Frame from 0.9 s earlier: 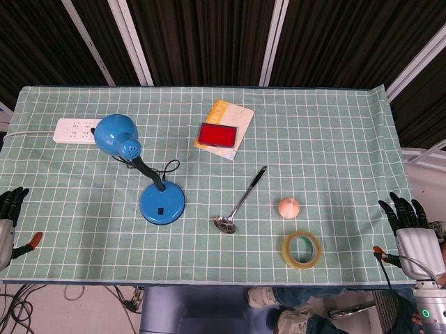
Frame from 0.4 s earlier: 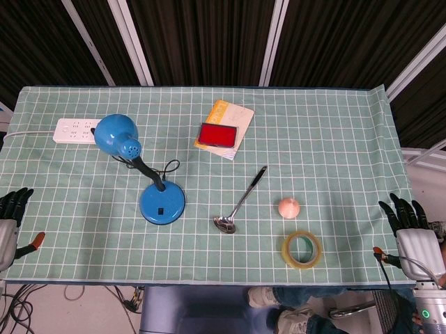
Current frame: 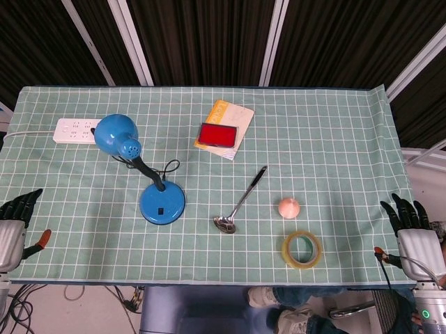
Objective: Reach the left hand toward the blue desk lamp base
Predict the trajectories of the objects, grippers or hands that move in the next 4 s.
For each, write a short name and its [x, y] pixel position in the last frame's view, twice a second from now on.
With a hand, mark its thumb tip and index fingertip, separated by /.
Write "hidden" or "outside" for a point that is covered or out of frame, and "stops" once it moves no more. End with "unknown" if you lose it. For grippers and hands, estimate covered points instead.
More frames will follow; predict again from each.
left robot hand: [49, 230]/[42, 189] [78, 225]/[95, 200] [132, 231]/[146, 213] [140, 230]/[153, 210] [145, 230]/[159, 210] [147, 233]/[162, 210] [147, 234]/[162, 210] [141, 233]/[156, 208] [129, 221]/[138, 196]

